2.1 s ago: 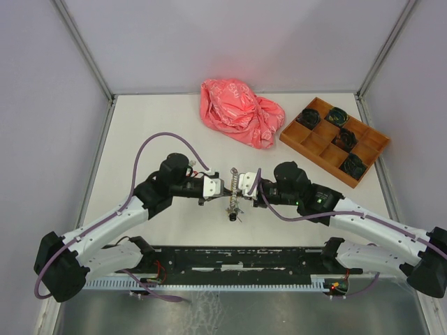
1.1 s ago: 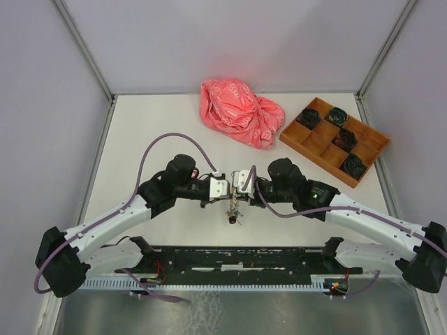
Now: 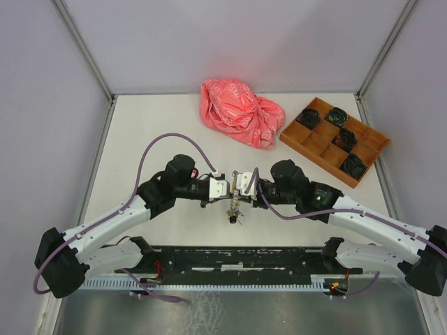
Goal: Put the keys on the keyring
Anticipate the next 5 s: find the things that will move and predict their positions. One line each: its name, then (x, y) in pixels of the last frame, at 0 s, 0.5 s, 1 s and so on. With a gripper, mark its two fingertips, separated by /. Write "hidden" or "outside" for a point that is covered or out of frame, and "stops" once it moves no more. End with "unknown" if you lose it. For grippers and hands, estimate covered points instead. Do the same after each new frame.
robot's left gripper: (233, 197)/(233, 197) (233, 196)/(233, 196) (233, 197)/(233, 197) (233, 197)/(233, 197) (235, 196)/(235, 196) (235, 194)/(235, 194) (237, 190)/(237, 190) stops
robot's right gripper: (238, 199)/(239, 195) (239, 197)/(239, 197) (238, 198)/(238, 198) (237, 198)/(237, 198) (238, 197)/(238, 197) (240, 196)/(240, 196) (240, 195)/(240, 193) (244, 195)/(246, 185) (240, 191)/(242, 185) (240, 189)/(240, 189) (243, 190)/(243, 190)

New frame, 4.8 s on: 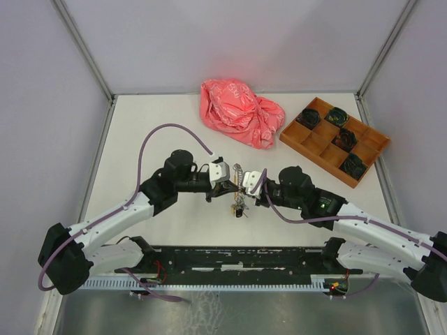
large metal keyring with tagged keys: (239, 191) (244, 204) (243, 207) (243, 208) (242, 209) (241, 208) (240, 207) (240, 208) stops
robot's left gripper: (238, 189)/(238, 189) (237, 190)/(238, 195) (238, 194)/(240, 203) (242, 197)/(243, 206) (245, 200)/(245, 207) (246, 203)/(246, 204) (246, 203)/(246, 206) (246, 203)/(246, 203) (243, 198)/(243, 198) (243, 195)/(243, 195) (239, 199)/(240, 204)
robot's right gripper: (242, 190)/(242, 190) (246, 197)/(246, 197) (246, 198)/(246, 198) (246, 200)/(246, 200) (246, 200)/(246, 200) (246, 201)/(246, 201) (247, 201)/(247, 201) (249, 201)/(249, 201) (246, 200)/(246, 200) stops

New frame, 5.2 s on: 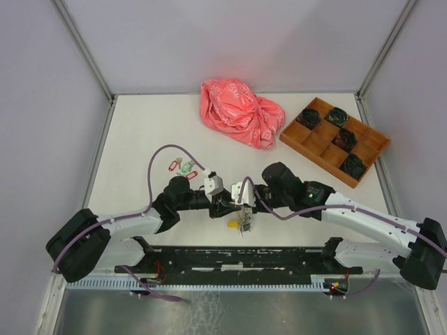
large metal keyring with tagged keys: (243, 211) (244, 211) (245, 211) (243, 211) (241, 211) (239, 211) (236, 205) (237, 204) (241, 216) stops
robot's left gripper: (240, 200)/(241, 208) (243, 203)/(243, 210) (245, 206)/(245, 210) (245, 208)/(245, 208) (244, 208)/(244, 208) (244, 205)/(244, 205) (243, 199)/(243, 199) (240, 198)/(240, 198) (237, 199)/(238, 204) (219, 184)/(229, 194) (176, 176)/(196, 176)
robot's right gripper: (245, 204)/(245, 204) (246, 205)/(246, 205) (245, 206)/(245, 206) (247, 205)/(247, 205) (248, 207)/(248, 207) (246, 208)/(246, 208) (242, 205)/(242, 205) (243, 203)/(243, 203) (241, 200)/(241, 200) (252, 193)/(256, 187) (276, 180)/(299, 174)

